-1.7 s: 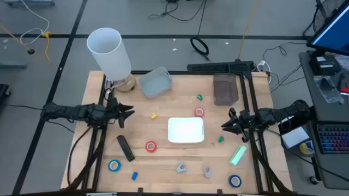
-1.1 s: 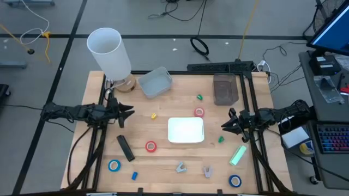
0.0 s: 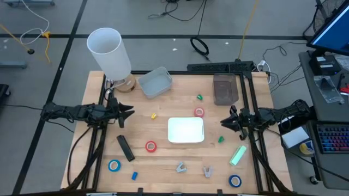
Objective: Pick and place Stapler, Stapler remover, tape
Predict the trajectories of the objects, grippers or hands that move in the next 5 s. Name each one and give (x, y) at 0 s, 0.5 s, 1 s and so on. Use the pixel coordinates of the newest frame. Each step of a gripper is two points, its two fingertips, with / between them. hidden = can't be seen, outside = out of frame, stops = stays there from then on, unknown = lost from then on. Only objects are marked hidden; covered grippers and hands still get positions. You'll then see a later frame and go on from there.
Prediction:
robot's left gripper: (134, 108)/(135, 111) (134, 107)/(135, 111) (131, 97)/(132, 99) (139, 114)/(141, 117) (121, 144)/(126, 145) (116, 150)/(122, 150) (117, 152)/(122, 151) (121, 153)/(126, 151) (118, 154)/(128, 151) (118, 155)/(130, 151) (120, 154)/(131, 150)
robot's right gripper: (221, 124)/(220, 121) (222, 112)/(222, 111) (223, 108)/(223, 107) (224, 104)/(224, 103) stops

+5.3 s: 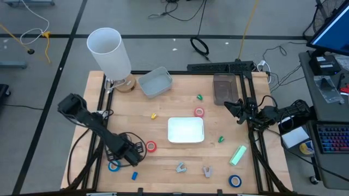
black stapler: hidden (127, 146) (138, 135) (151, 124) (161, 118) (168, 117) (174, 116) (177, 113) (179, 111) (182, 108) (182, 107)
robot's left gripper: (122, 155)/(131, 152) (126, 154)/(131, 153) (136, 142)/(140, 142) (148, 130)/(151, 132) (155, 123)/(158, 128) (162, 122)/(164, 127) (163, 118)/(165, 123) (163, 116)/(165, 121) (165, 114)/(167, 119) (169, 113)/(171, 117) (170, 113)/(172, 118)
robot's right gripper: (224, 105)/(224, 103) (224, 105)/(224, 103) (223, 108)/(223, 106) (217, 110)/(217, 107) (201, 111)/(201, 108) (189, 116)/(190, 109) (181, 114)/(181, 104) (178, 111)/(177, 101) (181, 110)/(180, 101) stops

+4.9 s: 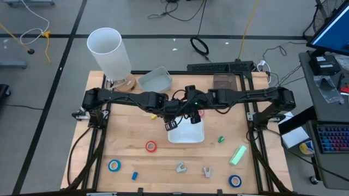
black stapler: (182, 107) (183, 108) (183, 108) (183, 109) (183, 108) (182, 106) (205, 82) (220, 77) (223, 85) (219, 88) (218, 90)
robot's left gripper: (171, 112)/(172, 116) (172, 113)/(173, 118) (172, 113)/(173, 117) (172, 112)/(173, 116) (171, 110)/(174, 118) (163, 106)/(168, 119) (154, 94)/(163, 105) (147, 91)/(157, 101) (134, 95)/(145, 103) (130, 100)/(142, 107) (132, 101)/(143, 109)
robot's right gripper: (182, 110)/(181, 101) (185, 111)/(183, 102) (184, 112)/(183, 104) (185, 112)/(184, 107) (184, 112)/(184, 107) (188, 106)/(188, 101) (213, 86)/(216, 83) (228, 76)/(232, 75) (224, 87)/(228, 87) (220, 88)/(223, 88) (219, 90)/(223, 90)

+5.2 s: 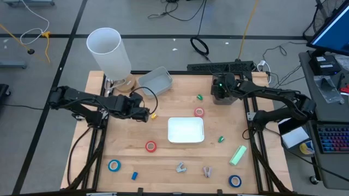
robot's left gripper: (132, 101)/(143, 109) (132, 102)/(143, 109) (137, 104)/(148, 111) (146, 107)/(157, 114) (148, 112)/(158, 120) (148, 115)/(157, 124) (151, 115)/(160, 124) stops
robot's right gripper: (218, 90)/(223, 91) (217, 90)/(222, 91) (223, 105)/(226, 106) (243, 128)/(245, 128) (234, 123)/(233, 121) (233, 144)/(229, 142) (234, 159)/(230, 156) (242, 159)/(238, 157) (240, 157)/(236, 155) (242, 158)/(236, 154) (243, 159)/(235, 154)

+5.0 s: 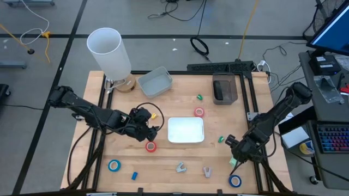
mint green stapler: (238, 155) (238, 155) (236, 154) (231, 150) (217, 132) (215, 93) (223, 80) (226, 82) (227, 87) (226, 88) (226, 90)
robot's left gripper: (151, 117)/(160, 127) (151, 117)/(160, 127) (151, 117)/(160, 127) (151, 116)/(159, 127) (148, 111)/(156, 122) (146, 107)/(155, 118) (147, 109)/(153, 119) (152, 109)/(154, 121) stops
robot's right gripper: (243, 159)/(235, 154) (242, 158)/(235, 153) (240, 156)/(236, 153) (236, 155)/(234, 151) (215, 132)/(216, 129) (215, 91)/(218, 89) (220, 82)/(224, 82) (226, 82)/(230, 82) (225, 87)/(229, 87) stops

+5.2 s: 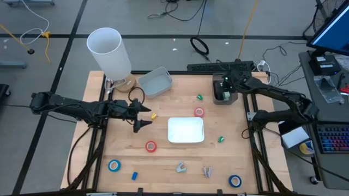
robot's right gripper: (225, 86)/(228, 86) (221, 90)/(221, 90) (216, 106)/(216, 106) (213, 117)/(213, 117) (218, 135)/(218, 135) (223, 136)/(221, 130) (225, 141)/(221, 135) (223, 142)/(219, 136) (222, 142)/(219, 137) (221, 139)/(220, 137) (218, 107)/(218, 105)

